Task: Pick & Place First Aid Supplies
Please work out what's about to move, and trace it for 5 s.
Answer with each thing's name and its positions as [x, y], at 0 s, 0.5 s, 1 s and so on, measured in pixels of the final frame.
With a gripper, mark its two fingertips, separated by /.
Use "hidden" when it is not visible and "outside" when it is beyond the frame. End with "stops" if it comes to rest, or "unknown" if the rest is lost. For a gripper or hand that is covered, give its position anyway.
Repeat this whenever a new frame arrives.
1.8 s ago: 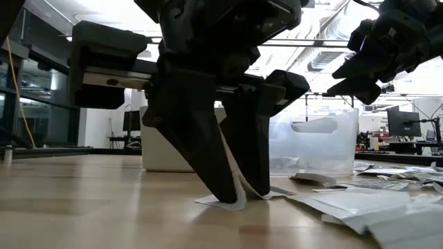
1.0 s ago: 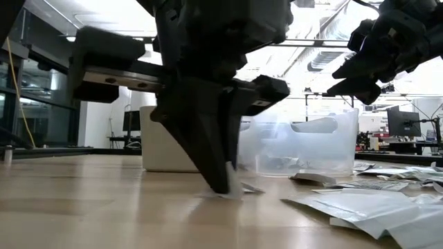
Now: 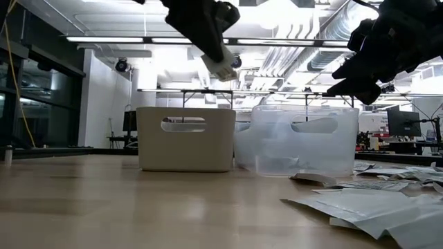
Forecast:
robot's left gripper: [220, 60]/[220, 60] [214, 84]/[214, 84] [210, 103]/[210, 103] [206, 113]/[205, 115] [212, 111]/[207, 116] [233, 99]/[224, 103] [236, 85]/[223, 83] [241, 93]/[237, 73] [300, 123]/[309, 121] [300, 170]/[302, 185] [293, 195]/[294, 218]

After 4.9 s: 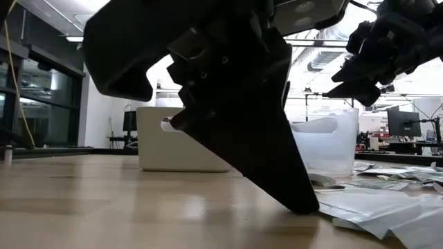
flat white packet: [363, 210] [375, 212] [374, 213] [339, 122] [297, 66] [265, 73] [235, 88] [215, 103] hidden hidden hidden
robot's left gripper: [294, 194]/[296, 218] [288, 210]/[288, 219] outside [255, 130]/[255, 130] [244, 27]/[244, 27] [233, 57]/[233, 57] [221, 84]/[221, 84] [205, 97]/[205, 97] [200, 112]/[199, 112] [200, 116]/[195, 116] [214, 100]/[208, 100]

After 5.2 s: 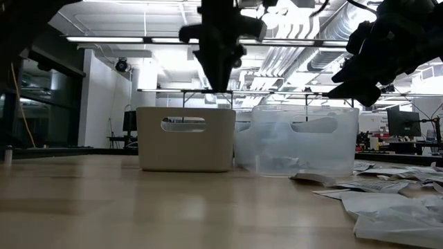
wrinkled white bandage packet: [400, 221] [400, 221] [400, 221] [400, 221] [401, 224] [374, 213] [339, 199] [298, 120] [249, 59] [225, 83] [216, 109]
robot's left gripper: [221, 93]/[215, 93] [269, 77]/[261, 76] [333, 112]/[309, 103] [366, 143]/[359, 149] [378, 191]/[383, 221] [331, 214]/[334, 237] [316, 212]/[317, 215] [296, 95]/[296, 94] [250, 54]/[249, 53] [225, 79]/[224, 79] [214, 106]/[214, 106]

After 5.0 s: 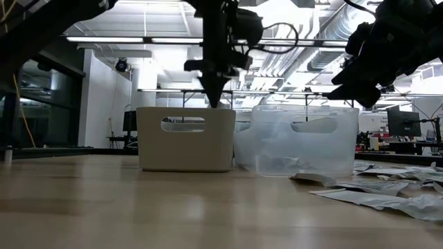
white and tan bandage packet: [386, 203] [386, 203] [386, 203] [386, 203] [386, 203] [386, 203] [386, 203] [386, 203] [388, 203] [357, 174] [304, 125]
robot's left gripper: [214, 106]/[214, 106] [209, 120]/[209, 120] [209, 120]/[207, 120] [211, 101]/[203, 103] [225, 82]/[218, 84] [267, 68]/[271, 64] [349, 107]/[375, 100] [388, 143]/outside [375, 215]/[437, 247] outside outside

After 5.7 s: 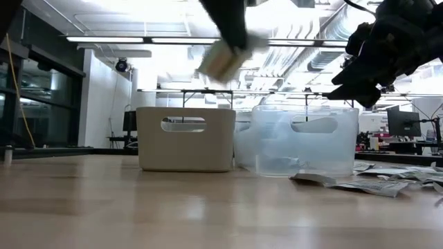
white and tan bandage packet: [230, 57] [230, 69] [221, 90] hidden hidden hidden hidden hidden hidden hidden hidden
robot's left gripper: [237, 56]/[237, 56] [233, 66]/[233, 66] [224, 87]/[223, 88] [212, 116]/[212, 116] [212, 121]/[211, 121] [215, 117]/[206, 120] [246, 85]/[239, 86] [293, 63]/[274, 65] [320, 105]/[296, 120] [319, 106]/[304, 127] [317, 143]/[306, 174]

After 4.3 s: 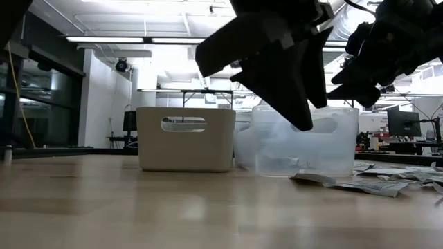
small white packet: [313, 179] [313, 179] [313, 179] [314, 179] [316, 180] [319, 168] [322, 154] [325, 140] [297, 112] [261, 80] [232, 75]
printed foil packet: [368, 187] [368, 187] [368, 187] [368, 187] [368, 187] [358, 186] [345, 186] [333, 185] stops
robot's left gripper: [317, 104]/[302, 125] [313, 136]/[300, 164] [312, 146]/[303, 174] [311, 165]/[302, 195] [306, 177]/[299, 193] [301, 182]/[298, 190] [295, 184]/[295, 184] [300, 138]/[300, 138] [345, 42]/[345, 42] [263, 50]/[263, 50] [220, 72]/[220, 72]

